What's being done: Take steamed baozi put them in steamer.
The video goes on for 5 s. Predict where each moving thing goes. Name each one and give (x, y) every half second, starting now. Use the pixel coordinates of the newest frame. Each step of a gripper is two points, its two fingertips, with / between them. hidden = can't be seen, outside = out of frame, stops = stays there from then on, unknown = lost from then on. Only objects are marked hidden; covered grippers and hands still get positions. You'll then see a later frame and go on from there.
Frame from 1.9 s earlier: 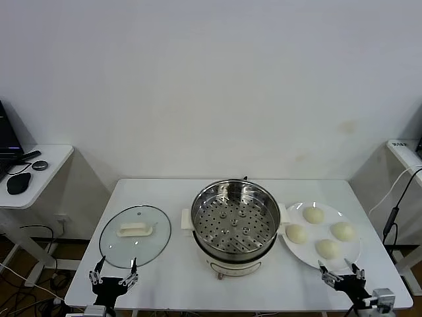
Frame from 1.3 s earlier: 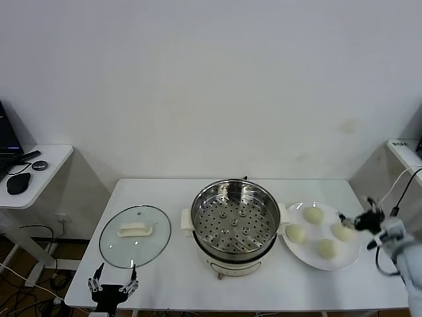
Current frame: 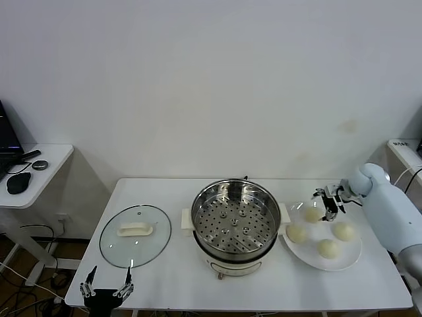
white steamed bun: (314, 215) (314, 215) (314, 215) (313, 214) (313, 203) (272, 167) (237, 184) (232, 192) (228, 198) stops
robot's left gripper: (96, 266)/(129, 267) (97, 267)/(129, 268) (97, 267)/(129, 268) (98, 268)/(130, 268) (100, 265)/(131, 266) (96, 261)/(129, 260) (92, 261)/(126, 258) (92, 261)/(126, 258) (91, 264)/(124, 260) (91, 265)/(125, 261) (96, 267)/(129, 263)
robot's right gripper: (313, 200)/(319, 220) (313, 204)/(319, 224) (312, 206)/(317, 225) (312, 207)/(315, 220) (308, 189)/(310, 200) (256, 161)/(263, 172) (230, 183)/(243, 189) (224, 193)/(237, 195) (220, 198)/(233, 200) (219, 196)/(239, 201) (226, 169)/(247, 185)

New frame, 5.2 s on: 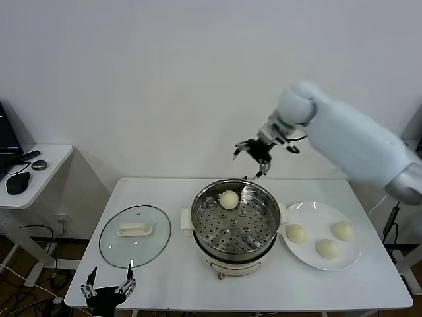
white steamed bun: (296, 233) (296, 233) (296, 233) (296, 233) (296, 233) (296, 233) (299, 228) (293, 211) (264, 188) (232, 201) (210, 214)
robot's left gripper: (96, 267)/(129, 263) (94, 267)/(128, 264) (93, 269)/(126, 266) (92, 271)/(126, 268) (94, 272)/(127, 269) (95, 272)/(128, 270) (97, 271)/(129, 268) (99, 261)/(132, 259) (102, 252)/(135, 250) (103, 249)/(136, 247) (104, 248)/(137, 246)
robot's right gripper: (243, 157)/(258, 179) (287, 175)/(293, 198) (298, 206)/(304, 228) (297, 220)/(303, 241) (294, 221)/(298, 243) (293, 223)/(297, 244) (297, 226)/(299, 236) (302, 199)/(304, 209) (256, 187)/(258, 198) (221, 202)/(223, 212) (209, 212)/(211, 222)

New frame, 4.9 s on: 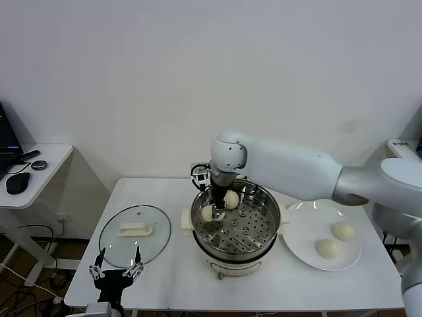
white steamed bun: (328, 248) (328, 248) (328, 248) (328, 248) (328, 248) (328, 248) (328, 248) (328, 248) (327, 247) (321, 234) (290, 193)
robot's left gripper: (104, 248)/(137, 246) (104, 248)/(136, 246) (105, 247)/(138, 245) (105, 250)/(137, 248) (104, 257)/(136, 255) (102, 261)/(134, 259) (103, 266)/(134, 263) (103, 266)/(134, 264) (104, 267)/(135, 264) (106, 264)/(137, 262) (99, 260)/(131, 257)
robot's right gripper: (211, 211)/(212, 221) (206, 211)/(209, 227) (216, 198)/(221, 222) (280, 184)/(283, 209) (320, 204)/(325, 229) (333, 226)/(340, 250) (328, 234)/(337, 257) (322, 238)/(332, 260) (323, 241)/(330, 258) (320, 229)/(325, 242) (279, 180)/(284, 193)

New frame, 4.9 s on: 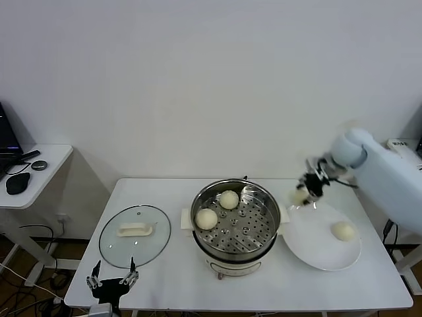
white steamed bun: (299, 197) (253, 177) (234, 211) (232, 236) (229, 239) stops
robot's right gripper: (290, 188)/(295, 201) (243, 177)/(254, 189) (224, 215)/(239, 220) (223, 239)/(238, 239) (215, 240)/(241, 240) (223, 200)/(248, 211) (286, 164)/(295, 187) (318, 193)/(323, 215) (334, 210)/(341, 231) (340, 217)/(349, 238) (339, 220)/(347, 241)

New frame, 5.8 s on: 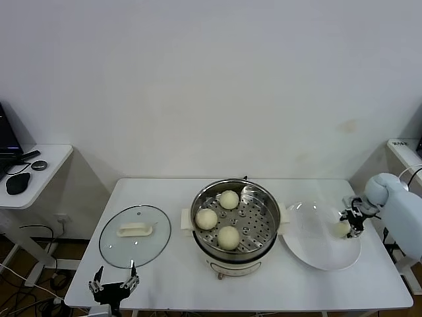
white steamed bun: (342, 229) (326, 206) (284, 186) (255, 197) (252, 207) (253, 210) stops
robot's left gripper: (102, 266)/(133, 262) (105, 264)/(135, 261) (105, 254)/(136, 251) (104, 251)/(136, 247) (103, 251)/(135, 248) (103, 250)/(135, 247) (101, 252)/(133, 248) (100, 252)/(132, 248) (95, 241)/(128, 238) (95, 218)/(123, 227) (120, 215)/(129, 230)
robot's right gripper: (340, 224)/(345, 238) (330, 201)/(334, 215) (271, 177)/(275, 191) (252, 198)/(256, 212) (252, 205)/(255, 219) (252, 202)/(256, 221) (247, 181)/(249, 204) (258, 119)/(244, 139) (311, 142)/(288, 147) (339, 194)/(315, 192) (347, 213)/(322, 210)

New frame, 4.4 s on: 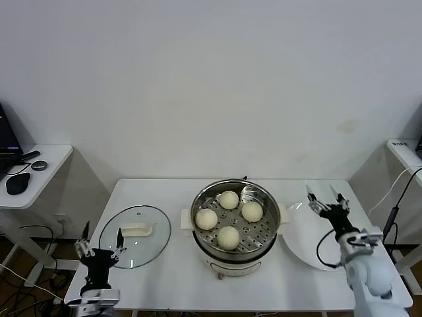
glass lid with cream handle: (135, 236) (135, 236) (135, 236) (135, 236) (135, 236) (135, 236) (135, 236) (134, 236) (131, 235) (125, 232) (117, 228)
robot's left gripper: (88, 223)/(120, 228) (119, 214)/(130, 228) (122, 217)/(128, 232) (124, 217)/(128, 232) (125, 214)/(128, 229) (127, 210)/(130, 225) (124, 206)/(128, 221) (124, 208)/(128, 220) (125, 212)/(127, 216) (115, 211)/(116, 213) (102, 205)/(103, 207)
robot's right gripper: (335, 187)/(312, 186) (346, 210)/(322, 207) (346, 219)/(321, 216) (347, 223)/(322, 219) (347, 225)/(322, 222) (348, 228)/(322, 225) (347, 230)/(322, 226) (347, 232)/(322, 228) stops

